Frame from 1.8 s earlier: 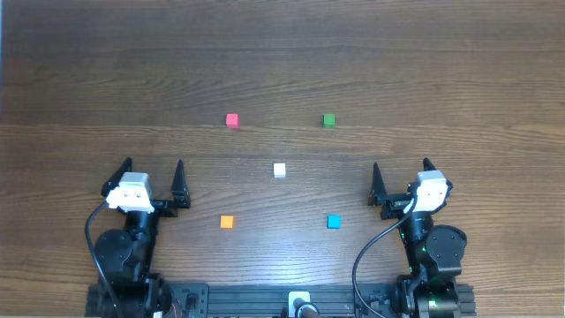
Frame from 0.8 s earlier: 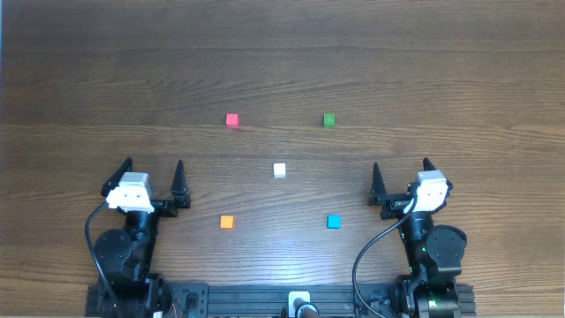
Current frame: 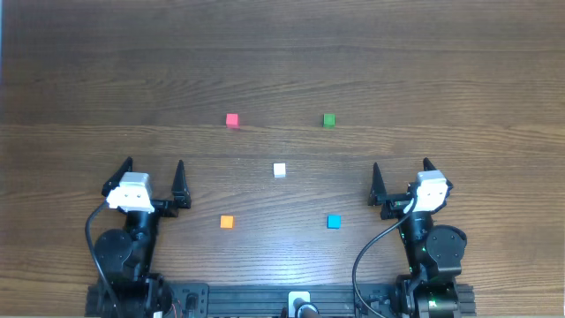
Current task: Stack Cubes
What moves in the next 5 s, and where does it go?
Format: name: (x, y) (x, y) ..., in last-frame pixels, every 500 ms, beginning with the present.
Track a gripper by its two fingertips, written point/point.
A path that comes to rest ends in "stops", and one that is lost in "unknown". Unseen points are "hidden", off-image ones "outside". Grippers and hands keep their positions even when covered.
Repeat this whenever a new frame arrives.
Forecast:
robot's left gripper: (133, 159)/(180, 162) (142, 154)/(186, 158) (182, 90)/(226, 90) (207, 101)/(246, 98) (216, 114)/(249, 112) (224, 117)/(257, 119) (222, 118)/(250, 121) (225, 119)/(246, 120) (229, 120)/(241, 121) (229, 123)/(237, 123) (266, 129)/(274, 129)

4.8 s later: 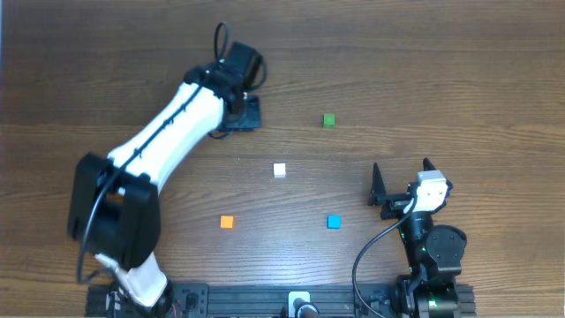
robot's left gripper: (239, 123)/(247, 122) (286, 147)/(294, 147) (280, 157)/(288, 157) (274, 166)/(282, 166) stops

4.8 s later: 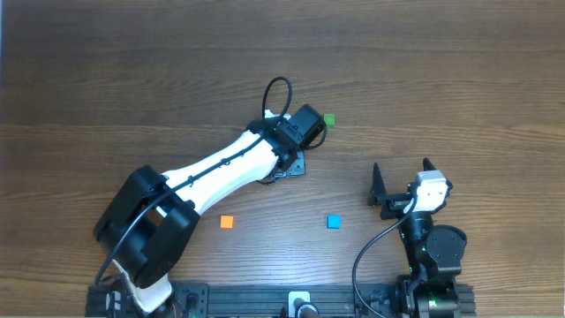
robot's left gripper: (277, 166)/(287, 165) (275, 167)/(286, 166) (276, 167)/(285, 166) (276, 167)/(285, 166) (276, 166)/(284, 165) (275, 165)/(285, 165) (274, 165)/(286, 164) (263, 165)/(299, 162) (226, 157)/(268, 148) (205, 215)/(238, 207) (217, 216)/(250, 214)

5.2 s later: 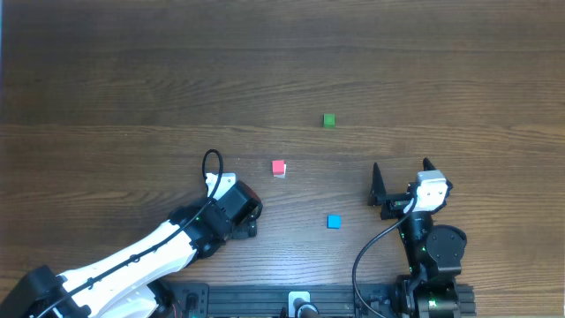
robot's left gripper: (216, 216)/(250, 214) (213, 217)/(247, 217) (216, 218)/(250, 218) (215, 221)/(249, 221) (225, 222)/(240, 222) (228, 222)/(237, 222) (234, 209)/(243, 209) (268, 159)/(277, 159) (272, 162)/(281, 162) (275, 163)/(284, 163) (275, 165)/(284, 165)

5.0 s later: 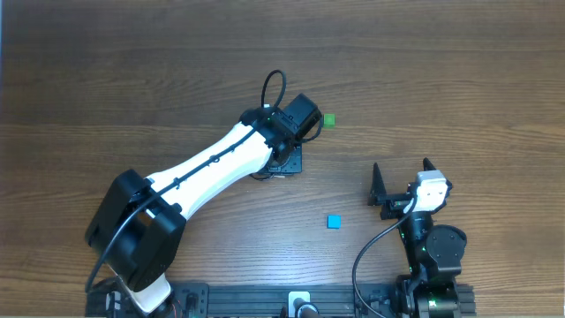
robot's left gripper: (275, 165)/(284, 165) (276, 165)/(285, 165) (264, 166)/(297, 166) (254, 148)/(296, 146) (170, 78)/(219, 66) (108, 118)/(160, 117) (124, 147)/(174, 153) (138, 153)/(186, 162) (143, 157)/(189, 166) stops

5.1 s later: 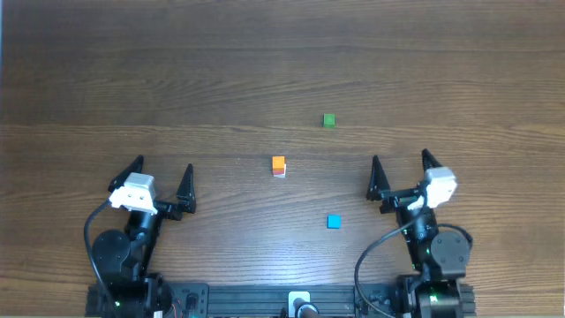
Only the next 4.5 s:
robot's right gripper: (377, 157)/(422, 151) (365, 119)/(407, 117) (327, 104)/(367, 102) (309, 112)/(349, 111) (311, 123)/(349, 124) (313, 116)/(350, 118) (315, 118)/(349, 120) (320, 120)/(344, 121) (322, 121)/(339, 121) (324, 121)/(336, 121)

